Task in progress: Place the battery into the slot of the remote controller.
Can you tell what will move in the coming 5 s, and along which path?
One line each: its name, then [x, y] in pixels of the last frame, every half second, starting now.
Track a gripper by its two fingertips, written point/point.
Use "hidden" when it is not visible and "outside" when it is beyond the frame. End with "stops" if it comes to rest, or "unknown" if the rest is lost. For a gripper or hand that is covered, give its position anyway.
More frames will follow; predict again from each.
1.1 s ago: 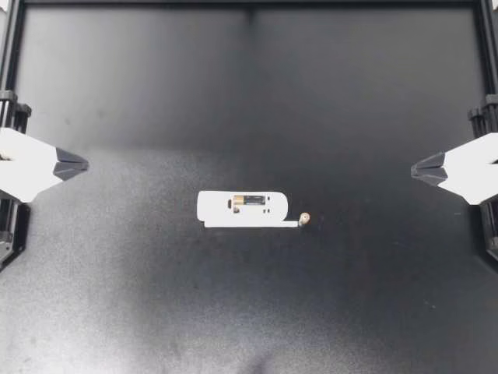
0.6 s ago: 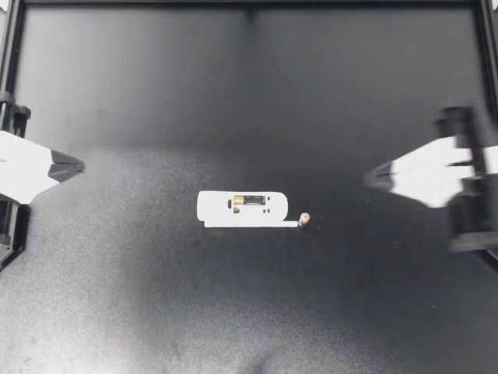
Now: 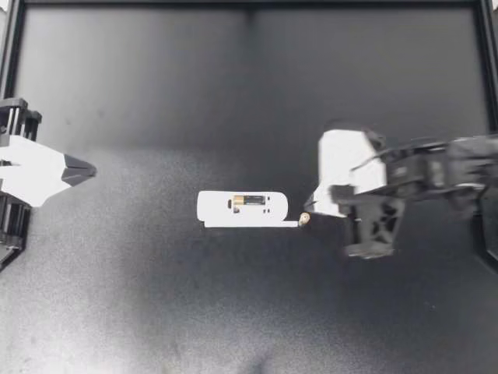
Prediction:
black and copper battery: [303, 220] [303, 220] [303, 220] [303, 220] [284, 212] [265, 203] [259, 202] [256, 205] [254, 206] stops
robot's left gripper: [80, 173]/[80, 173] [82, 174]/[82, 174] [84, 176]/[84, 176] [85, 176]/[85, 176] [102, 183]/[102, 183] [173, 190]/[173, 190] [201, 198]/[201, 198] stops
robot's right gripper: [311, 204]/[311, 204] [304, 230]/[304, 196] [305, 234]/[305, 202] [304, 226]/[304, 204] [303, 220]/[303, 210] [273, 205]/[273, 194] [266, 202]/[267, 192] [262, 205]/[263, 195] [260, 208]/[261, 199] [256, 218]/[259, 189] [264, 199]/[274, 188]

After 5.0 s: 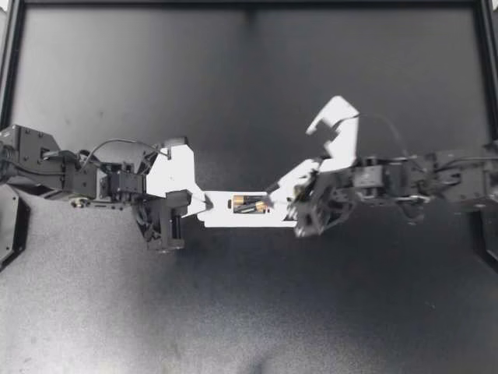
robot's left gripper: [203, 201]/[203, 201] [203, 201]/[203, 201] [203, 201]/[203, 201] [203, 201]/[203, 201] [202, 201]/[202, 201] [240, 193]/[240, 193] [250, 204]/[250, 204] [247, 200]/[247, 200] [235, 182]/[235, 182] [234, 181]/[234, 181] [222, 182]/[222, 182]
robot's right gripper: [264, 199]/[274, 188] [285, 181]/[285, 181] [271, 192]/[272, 192] [267, 199]/[267, 199] [271, 205]/[271, 205] [288, 184]/[288, 184] [296, 181]/[297, 181] [294, 178]/[295, 178] [291, 175]/[291, 174] [287, 176]/[287, 176] [284, 179]/[284, 178]

